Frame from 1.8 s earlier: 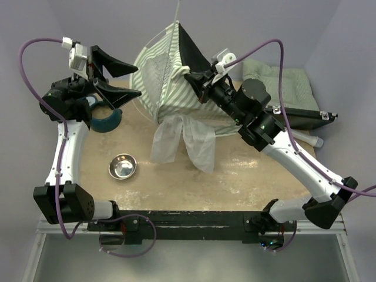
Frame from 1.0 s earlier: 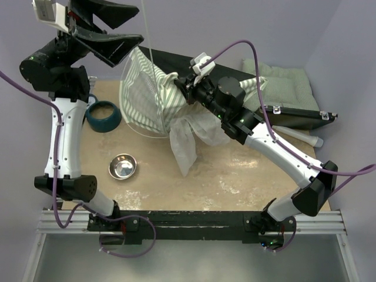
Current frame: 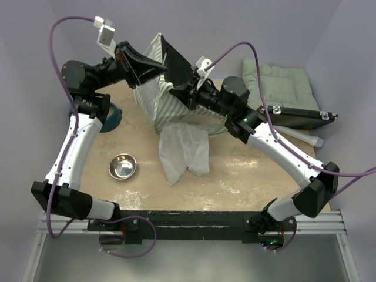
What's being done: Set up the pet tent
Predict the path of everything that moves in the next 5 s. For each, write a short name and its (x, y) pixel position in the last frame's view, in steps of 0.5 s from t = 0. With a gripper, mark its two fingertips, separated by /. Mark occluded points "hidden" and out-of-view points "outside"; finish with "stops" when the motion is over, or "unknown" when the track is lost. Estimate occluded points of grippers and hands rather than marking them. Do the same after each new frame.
green striped pet tent: (182, 103) (190, 106) (201, 110) (206, 111) (207, 112) (207, 112) (207, 112) (207, 112) (210, 110) (216, 109) (207, 108)
robot's left gripper: (167, 66)/(167, 66) (167, 98)/(167, 98) (180, 117)/(180, 117) (185, 118)/(185, 118) (186, 114)/(186, 114) (185, 119)/(185, 119) (186, 113)/(186, 113) (186, 112)/(186, 112) (186, 112)/(186, 112) (177, 106)/(177, 106) (163, 101)/(163, 101)
robot's right gripper: (172, 89)/(172, 89) (183, 91)/(183, 91) (183, 86)/(183, 86) (185, 86)/(185, 86) (185, 89)/(185, 89) (185, 91)/(185, 90) (185, 91)/(185, 91) (184, 96)/(184, 96) (185, 98)/(185, 98) (183, 101)/(188, 80) (227, 63)/(240, 49)

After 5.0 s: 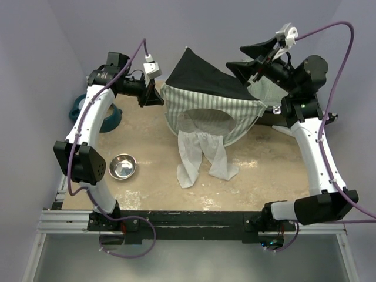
green striped pet tent: (209, 108) (175, 101) (163, 100) (163, 100) (162, 100) (174, 87) (193, 83) (202, 72) (206, 72) (205, 72) (200, 84)
robot's left gripper: (164, 102)/(164, 102) (126, 72)/(135, 78) (101, 61)/(117, 69) (140, 81)/(149, 98) (166, 102)/(177, 117) (133, 84)/(147, 92) (146, 84)/(158, 91) (137, 79)/(148, 84) (138, 88)/(151, 94) (138, 95)/(150, 103) (139, 91)/(149, 106)
robot's right gripper: (226, 63)/(240, 48) (232, 69)/(247, 56) (217, 88)/(228, 77) (212, 106)/(219, 94) (203, 101)/(203, 101) (201, 83)/(201, 83) (200, 89)/(208, 79) (227, 82)/(235, 61) (213, 124)/(209, 106) (205, 116)/(205, 114) (196, 98)/(196, 98)

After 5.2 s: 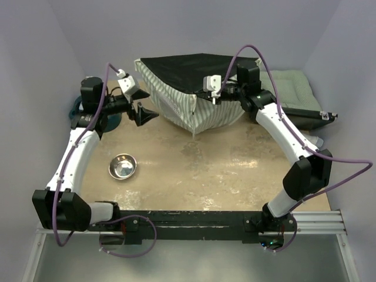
green striped pet tent: (199, 90) (199, 95) (197, 101) (197, 103) (205, 108) (203, 113) (204, 112) (205, 112) (205, 113) (206, 112) (203, 101)
robot's left gripper: (150, 95)/(159, 113) (175, 89)/(178, 109) (178, 100)/(178, 100) (179, 101)/(179, 101) (141, 65)/(152, 81) (138, 72)/(141, 91) (156, 68)/(156, 85) (167, 74)/(167, 78) (168, 75)/(168, 75) (172, 95)/(173, 95) (173, 115)/(173, 115)
robot's right gripper: (192, 95)/(192, 95) (185, 106)/(185, 106) (185, 114)/(185, 100) (181, 113)/(181, 107) (181, 104)/(181, 103) (188, 92)/(188, 91) (187, 91)/(187, 91) (187, 90)/(187, 90) (186, 91)/(186, 91) (184, 87)/(184, 87) (184, 91)/(184, 91)

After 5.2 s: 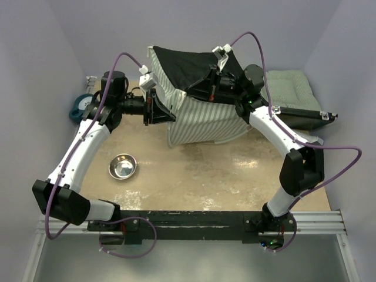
green striped pet tent: (201, 95) (199, 94) (196, 92) (188, 92) (186, 92) (186, 91) (196, 92) (203, 93) (204, 92) stops
robot's left gripper: (175, 119)/(175, 119) (175, 117)/(175, 117) (172, 110)/(172, 110) (171, 112)/(171, 112) (169, 119)/(169, 119) (168, 122)/(168, 122) (159, 117)/(159, 117) (169, 122)/(169, 122) (173, 123)/(173, 123) (178, 125)/(178, 125) (180, 125)/(180, 125)
robot's right gripper: (184, 91)/(184, 91) (187, 94)/(187, 94) (192, 102)/(197, 84) (187, 99)/(189, 77) (172, 103)/(170, 78) (162, 113)/(156, 91) (160, 104)/(160, 104) (167, 103)/(167, 103) (172, 103)/(172, 103) stops

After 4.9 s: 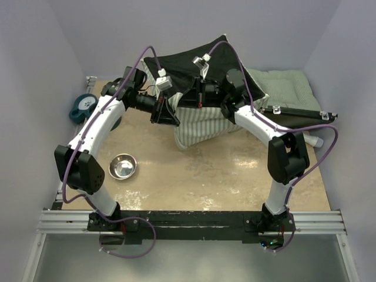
green striped pet tent: (206, 92) (207, 91) (208, 91) (208, 91) (209, 91) (215, 91) (219, 91) (220, 90) (221, 90) (223, 89) (226, 88)
robot's left gripper: (180, 125)/(180, 125) (181, 124)/(181, 124) (181, 124)/(181, 124) (182, 124)/(182, 124) (182, 123)/(182, 123) (182, 118)/(182, 118) (181, 113)/(181, 113) (175, 124)/(176, 127) (178, 111)/(179, 114) (180, 114)/(180, 114) (180, 117)/(180, 117)
robot's right gripper: (173, 103)/(173, 103) (174, 104)/(174, 104) (175, 104)/(175, 103) (175, 103)/(175, 103) (176, 104)/(176, 104) (177, 101)/(177, 101) (177, 101)/(177, 101) (177, 100)/(177, 100) (177, 98)/(177, 98) (177, 101)/(177, 96) (182, 97)/(183, 94)

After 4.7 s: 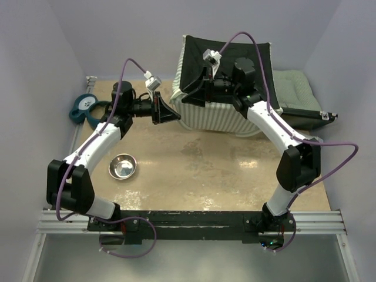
green striped pet tent: (226, 87) (226, 88) (226, 88) (223, 88) (222, 87) (220, 84) (225, 83) (226, 83) (228, 83) (226, 85) (213, 96)
robot's left gripper: (180, 117)/(180, 117) (180, 116)/(180, 116) (174, 114)/(176, 120) (163, 104)/(167, 115) (176, 110)/(177, 111) (180, 106)/(180, 106) (184, 106)/(184, 106) (184, 108)/(184, 108) (186, 109)/(186, 109) (186, 105)/(186, 105) (173, 91)/(173, 91)
robot's right gripper: (181, 100)/(182, 92) (182, 99)/(183, 91) (183, 88)/(183, 88) (183, 90)/(183, 90) (183, 90)/(183, 90) (182, 89)/(182, 84) (181, 93)/(181, 91) (180, 91)/(182, 81) (178, 93)/(179, 87) (177, 95)/(180, 82) (203, 85)/(213, 58)

